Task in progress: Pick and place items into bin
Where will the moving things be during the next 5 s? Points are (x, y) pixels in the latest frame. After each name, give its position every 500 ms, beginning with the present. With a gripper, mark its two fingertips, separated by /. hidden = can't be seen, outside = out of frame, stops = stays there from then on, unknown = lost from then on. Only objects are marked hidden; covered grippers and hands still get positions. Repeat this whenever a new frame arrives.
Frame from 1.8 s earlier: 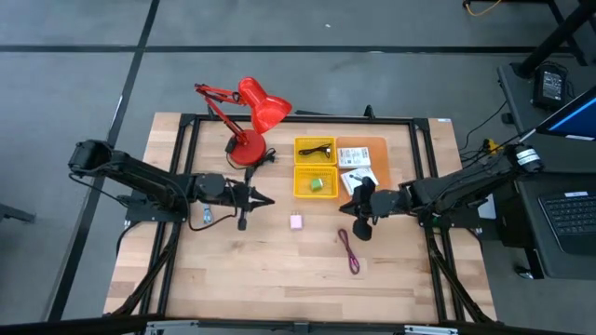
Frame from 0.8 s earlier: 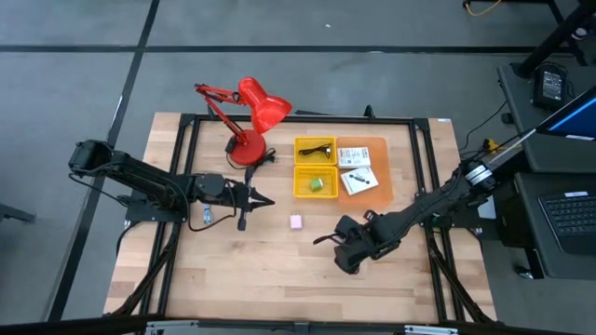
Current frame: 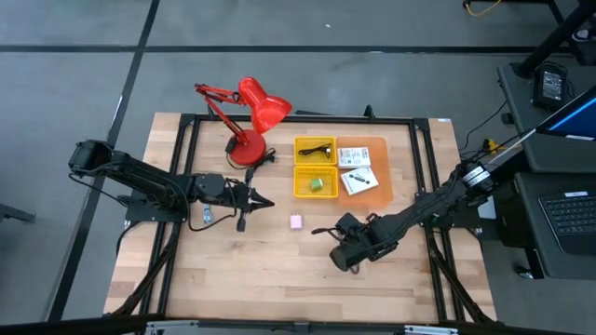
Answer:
pink coiled cable: (349, 251) (349, 251) (349, 251) (349, 251) (349, 251) hidden hidden (331, 238) (332, 235) (334, 230) (331, 212)
robot's right gripper: (346, 244)/(352, 239) (344, 248)/(353, 241) (342, 250)/(351, 244) (343, 248)/(350, 243) (346, 245)/(347, 245) (345, 247)/(345, 247) (335, 243)/(335, 243) (332, 234)/(332, 234) (320, 246)/(320, 246) (328, 233)/(328, 233) (335, 213)/(335, 213)

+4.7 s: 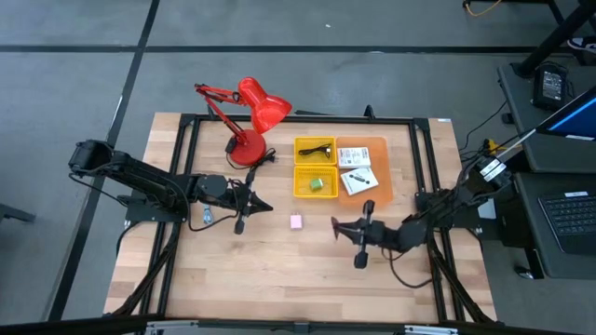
pink coiled cable: (335, 228) (328, 201) (322, 174) (317, 154) (315, 147) (314, 144) (314, 142) (313, 140) (315, 145) stops
robot's right gripper: (334, 227)/(334, 227) (333, 203)/(333, 203) (330, 170)/(330, 170) (312, 153)/(312, 153) (311, 148)/(311, 148) (314, 140)/(314, 140) (312, 140)/(312, 140) (313, 137)/(313, 137) (314, 143)/(314, 143) stops

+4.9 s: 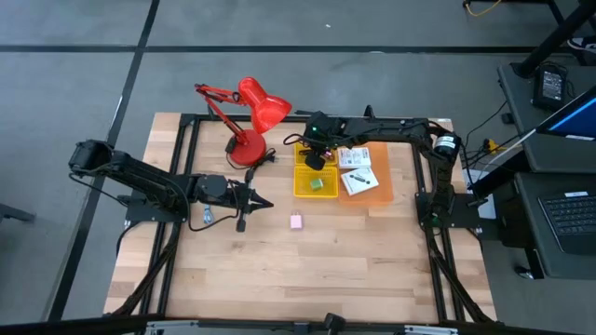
robot's right gripper: (312, 147)/(312, 147) (312, 148)/(313, 146) (309, 145)/(311, 141) (311, 152)/(311, 152) (307, 174)/(307, 174) (319, 198)/(319, 198) (328, 207)/(328, 207) (328, 207)/(328, 207) (327, 207)/(327, 206) (312, 226)/(310, 216) (296, 238)/(294, 220)

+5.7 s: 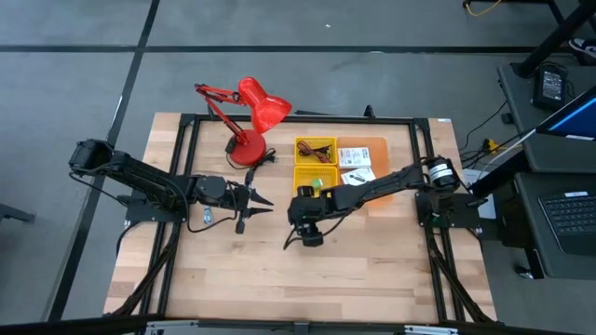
robot's right gripper: (297, 229)/(295, 212) (297, 229)/(295, 212) (296, 228)/(296, 211) (297, 228)/(297, 212) (297, 229)/(296, 212) (296, 227)/(296, 213) (296, 225)/(296, 215) (297, 227)/(296, 217) (295, 225)/(294, 214) (298, 226)/(297, 216) (311, 212)/(311, 200)

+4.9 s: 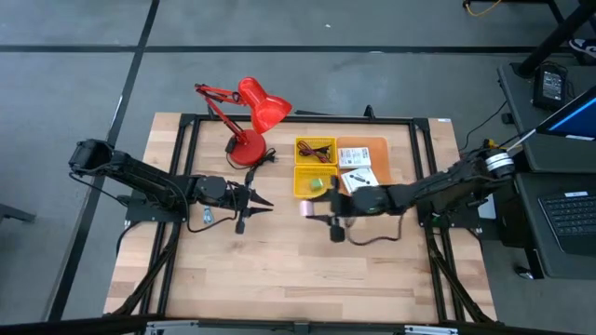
pink charger: (306, 208) (321, 200) (323, 193) (323, 182) (317, 183) (316, 181) (313, 181) (301, 188) stops
robot's right gripper: (307, 216)/(307, 205) (323, 207)/(323, 195) (323, 197)/(325, 186) (323, 188)/(327, 178) (315, 187)/(319, 178) (313, 186)/(317, 177) (314, 186)/(320, 174) (314, 185)/(320, 174) (310, 185)/(312, 180) (310, 188)/(310, 187) (316, 198)/(316, 198)

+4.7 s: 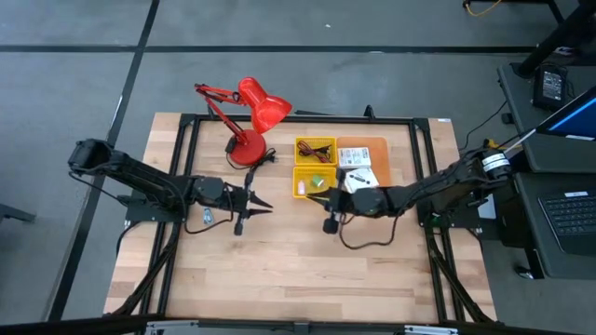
robot's left gripper: (273, 208)/(273, 211) (259, 210)/(259, 210) (237, 212)/(237, 212) (224, 213)/(224, 213) (218, 208)/(219, 208) (212, 210)/(218, 213) (203, 211)/(211, 214) (203, 217)/(211, 219) (207, 215)/(214, 217) (212, 211)/(218, 212) (210, 210)/(218, 211)
robot's right gripper: (308, 196)/(308, 195) (322, 197)/(322, 197) stops

